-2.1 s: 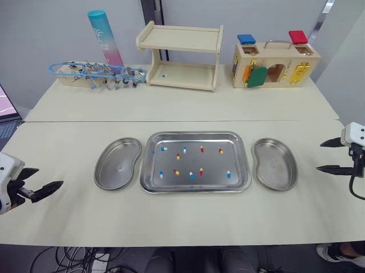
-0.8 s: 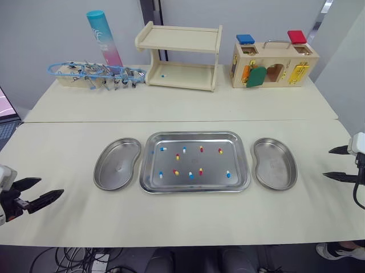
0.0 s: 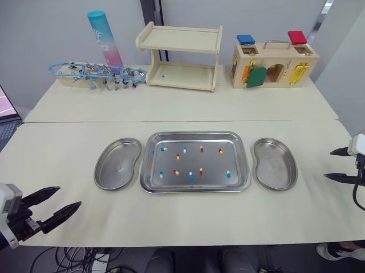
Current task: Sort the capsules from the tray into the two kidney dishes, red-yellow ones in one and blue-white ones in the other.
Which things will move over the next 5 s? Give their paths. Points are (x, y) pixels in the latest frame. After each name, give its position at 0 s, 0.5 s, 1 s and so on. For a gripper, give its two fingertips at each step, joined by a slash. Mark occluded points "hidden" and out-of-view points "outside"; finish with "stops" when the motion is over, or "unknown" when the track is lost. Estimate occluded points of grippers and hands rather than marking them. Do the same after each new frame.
left gripper: (60, 187)/(82, 201) (70, 181)/(91, 196) (78, 187)/(98, 203) (95, 193)/(113, 213) (118, 197)/(134, 220) (128, 198)/(144, 222) (126, 196)/(143, 218) (129, 190)/(146, 213) (134, 182)/(152, 205) stops
right gripper: (330, 154)/(323, 175) (326, 155)/(321, 178) (310, 155)/(309, 180) (294, 155)/(295, 183) (277, 153)/(279, 182) (238, 152)/(239, 176) (190, 161)/(189, 174) (173, 161)/(170, 178) (162, 168)/(158, 182) stops

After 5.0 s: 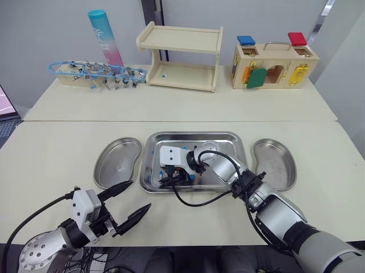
blue-white capsule: (161, 175) (161, 175) (164, 169) (197, 160) (258, 161) (283, 167) (286, 176) (289, 186) stops
left gripper: (133, 181)/(152, 203) (135, 182)/(152, 204) (137, 183)/(154, 206) (148, 183)/(163, 210) (164, 185)/(175, 218) (169, 188)/(179, 222) (168, 186)/(179, 220) (168, 184)/(179, 218) (169, 183)/(180, 216) (147, 187)/(162, 214) (53, 191)/(79, 198)
right gripper: (162, 169)/(158, 181) (159, 171)/(157, 180) (159, 166)/(159, 172) (192, 157)/(192, 163) (253, 157)/(252, 164) (280, 156)/(277, 164) (286, 149)/(280, 162) (292, 141)/(283, 160) (327, 142)/(311, 156) (355, 158)/(335, 169) (350, 158)/(331, 169)

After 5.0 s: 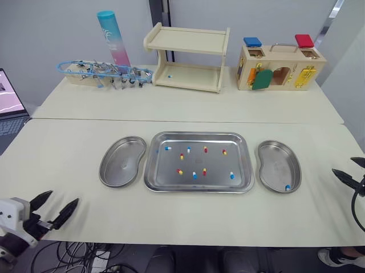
blue-white capsule: (168, 148) (167, 148) (167, 148) (168, 148) (168, 148) (168, 148) (166, 148) (164, 148) (164, 146) (186, 141) (261, 154)
left gripper: (53, 191)/(79, 198) (47, 190)/(73, 198) (79, 177)/(104, 191) (97, 181)/(122, 195) (115, 185)/(139, 199) (129, 189)/(153, 203) (129, 190)/(153, 204) (129, 190)/(153, 204) (129, 190)/(152, 205) (135, 188)/(156, 206) (157, 187)/(172, 216)
right gripper: (350, 158)/(331, 169) (352, 161)/(331, 174) (354, 162)/(332, 175) (305, 152)/(290, 169) (256, 142)/(248, 164) (208, 136)/(205, 158) (170, 141)/(166, 154) (161, 143)/(158, 153) (163, 144)/(163, 148) (188, 140)/(187, 144) (263, 152)/(262, 156)

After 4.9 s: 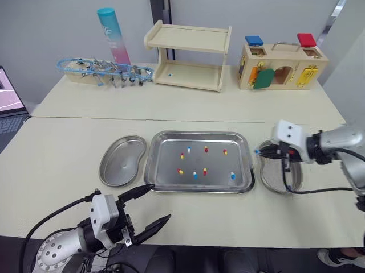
blue-white capsule: (258, 152) (276, 162) (283, 169) (283, 175) (283, 175) (282, 174) (281, 173) (285, 176) stops
left gripper: (156, 185)/(172, 214) (163, 193)/(175, 226) (163, 199)/(174, 234) (147, 201)/(160, 232) (85, 190)/(108, 206) (19, 192)/(47, 200) (35, 187)/(63, 197) (81, 167)/(101, 185) (111, 160)/(128, 182) (135, 160)/(145, 181) (158, 161)/(162, 179)
right gripper: (259, 150)/(258, 154) (278, 160)/(277, 164) (287, 163)/(284, 169) (295, 152)/(290, 167) (321, 156)/(314, 172) (338, 168)/(327, 189) (331, 165)/(322, 188) (269, 167)/(265, 198) (249, 179)/(242, 210) (245, 185)/(237, 216) (243, 190)/(235, 220)

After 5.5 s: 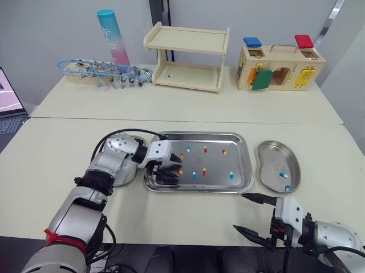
red-yellow capsule: (180, 171) (180, 171) (180, 173) (168, 155) (117, 153) (112, 149) (133, 160) (133, 162) (135, 161) stops
left gripper: (182, 162)/(179, 177) (183, 164)/(180, 179) (183, 172)/(182, 176) (171, 153)/(169, 157) (119, 152)/(120, 156) (112, 147)/(114, 151) (111, 144)/(120, 152) (97, 141)/(113, 153) (78, 155)/(99, 166) (63, 173)/(87, 182) (37, 199)/(66, 203)
right gripper: (241, 195)/(233, 225) (241, 186)/(231, 214) (242, 185)/(232, 212) (242, 180)/(231, 207) (229, 174)/(219, 204) (223, 172)/(215, 202) (223, 173)/(215, 202) (224, 173)/(216, 203) (228, 173)/(220, 203) (256, 177)/(247, 204) (304, 169)/(294, 193)

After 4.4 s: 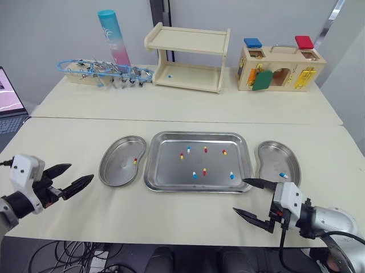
red-yellow capsule: (181, 156) (183, 156) (182, 156) (183, 156) (183, 156) (183, 156) (183, 156) (183, 156) (182, 156) (185, 156) (157, 152)
left gripper: (72, 164)/(94, 175) (38, 198)/(67, 202) (34, 202)/(62, 205) (28, 206)/(56, 209) (45, 198)/(72, 202) (96, 173)/(119, 179) (148, 148)/(167, 156) (166, 147)/(182, 155) (175, 151)/(189, 159) (183, 155)/(186, 158) (155, 150)/(158, 153)
right gripper: (241, 180)/(233, 208) (298, 168)/(287, 193) (321, 169)/(313, 194) (292, 178)/(286, 207) (269, 183)/(263, 214) (255, 183)/(248, 213) (242, 183)/(232, 212) (239, 186)/(229, 214) (240, 189)/(229, 217) (238, 188)/(226, 215) (234, 184)/(223, 213)

